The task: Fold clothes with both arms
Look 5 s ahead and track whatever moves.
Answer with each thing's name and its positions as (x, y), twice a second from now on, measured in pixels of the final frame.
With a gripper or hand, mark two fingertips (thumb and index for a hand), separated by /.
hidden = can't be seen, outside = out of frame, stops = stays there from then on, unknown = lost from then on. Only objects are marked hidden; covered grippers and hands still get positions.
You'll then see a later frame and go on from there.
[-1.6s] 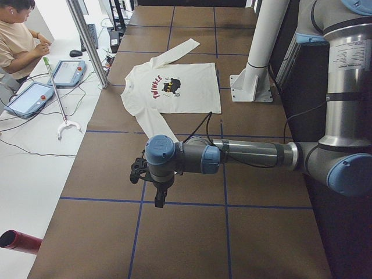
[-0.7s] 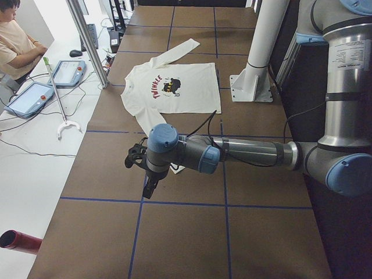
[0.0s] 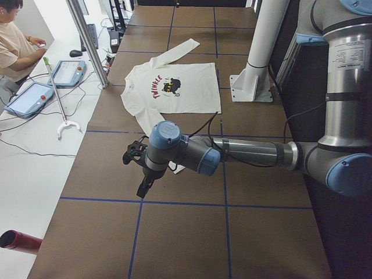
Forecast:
robot's right gripper: (177, 8)/(175, 4) (184, 26)/(183, 22) (191, 36)/(190, 32) (192, 40)/(192, 37) (191, 41)/(191, 38) (191, 41)/(191, 38) (191, 41)/(191, 38) (191, 41)/(191, 38) (191, 41)/(191, 39) (189, 39)/(189, 39) (180, 31)/(180, 31)

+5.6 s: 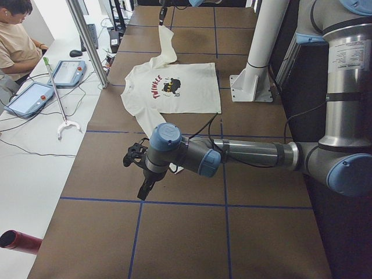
human hand on the left: (37, 58)/(41, 58) (37, 58)/(41, 58) (37, 58)/(41, 59) (37, 55)/(41, 56) (37, 46)/(41, 48) (37, 41)/(42, 43) (36, 42)/(42, 46) (36, 43)/(42, 48) (38, 43)/(43, 48) stops
robot's left gripper: (143, 197)/(155, 178) (143, 197)/(154, 178) (144, 198)/(155, 179) (144, 199)/(155, 180) (139, 194)/(152, 176) (121, 164)/(138, 151) (148, 152)/(163, 141) (169, 163)/(182, 153) (179, 166)/(192, 158) (182, 165)/(195, 158) (183, 165)/(192, 160)
robot's right gripper: (161, 26)/(161, 26) (148, 33)/(148, 33) (149, 60)/(149, 60) (148, 78)/(149, 78) (145, 80)/(150, 74) (142, 66)/(146, 58) (148, 40)/(149, 33) (159, 23)/(158, 18) (165, 19)/(164, 14) stops

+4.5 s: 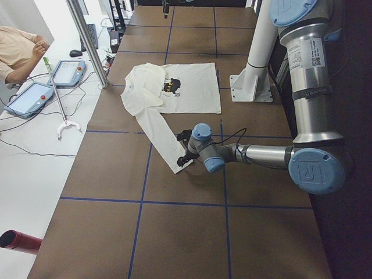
cream long-sleeve shirt: (166, 96) (166, 96) (166, 96) (166, 94) (167, 92) (169, 90) stops
robot's left gripper: (182, 165)/(195, 158) (183, 165)/(192, 160) (181, 157)/(181, 157) (152, 138)/(153, 138) (131, 97)/(131, 96) (141, 61)/(141, 61) (156, 60)/(156, 60) (160, 58)/(163, 54) (157, 62)/(162, 53) (141, 76)/(150, 68) (121, 99)/(134, 92)
robot's right gripper: (166, 19)/(164, 13) (166, 18)/(165, 13) (166, 18)/(164, 13) (166, 18)/(164, 12) (165, 17)/(164, 12) (165, 17)/(164, 12) (165, 16)/(164, 11) (164, 16)/(163, 11) (164, 17)/(162, 12) (162, 29)/(158, 24) (161, 48)/(157, 41)

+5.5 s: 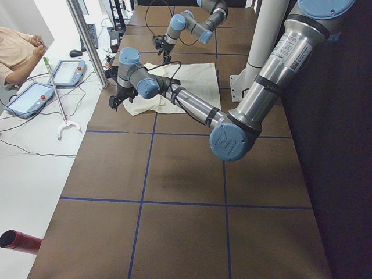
robot's left gripper: (116, 110)/(130, 103) (116, 111)/(130, 104) (116, 111)/(130, 104) (116, 111)/(130, 104) (116, 111)/(130, 104) (117, 112)/(131, 104) (119, 112)/(132, 103) (135, 108)/(145, 98) (167, 98)/(172, 85) (197, 96)/(198, 83) (214, 105)/(212, 97)
robot's right gripper: (163, 66)/(159, 56) (162, 76)/(158, 65) (162, 77)/(158, 67) (163, 77)/(159, 68) (159, 73)/(157, 67) (156, 63)/(155, 62) (155, 62)/(152, 53) (160, 55)/(157, 47) (178, 50)/(178, 45) (198, 51)/(198, 47) (207, 54)/(208, 51)

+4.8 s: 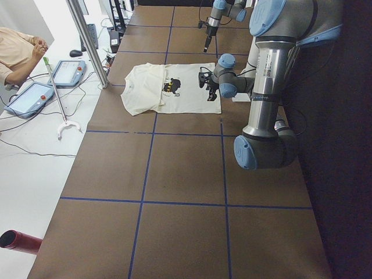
robot's left gripper: (208, 101)/(207, 89) (218, 109)/(216, 101) (221, 111)/(219, 105) (221, 113)/(219, 106) (221, 113)/(219, 108) (221, 113)/(219, 108) (221, 114)/(219, 108) (221, 115)/(219, 109) (220, 114)/(219, 110) (220, 112)/(219, 111) (219, 111)/(218, 111)

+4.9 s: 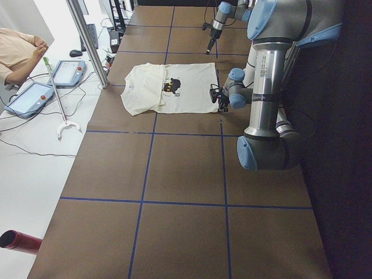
cream long-sleeve shirt: (170, 89) (170, 89) (170, 89) (170, 89) (170, 89) (171, 87) (173, 85) (177, 83) (183, 82) (179, 83) (176, 85)
robot's left gripper: (219, 111)/(219, 111) (217, 108)/(216, 108) (214, 106)/(214, 106) (213, 106)/(213, 106) (213, 106)/(213, 106) (213, 106)/(213, 106) (214, 104)/(214, 104) (224, 82)/(224, 82) (223, 71)/(223, 70) (189, 74)/(189, 74) (162, 83)/(162, 82)
robot's right gripper: (207, 55)/(209, 51) (209, 57)/(211, 54) (208, 63)/(210, 59) (209, 65)/(211, 61) (210, 66)/(212, 63) (212, 65)/(212, 64) (214, 59)/(214, 59) (221, 41)/(221, 41) (218, 29)/(218, 29) (200, 30)/(200, 30) (177, 45)/(177, 45)

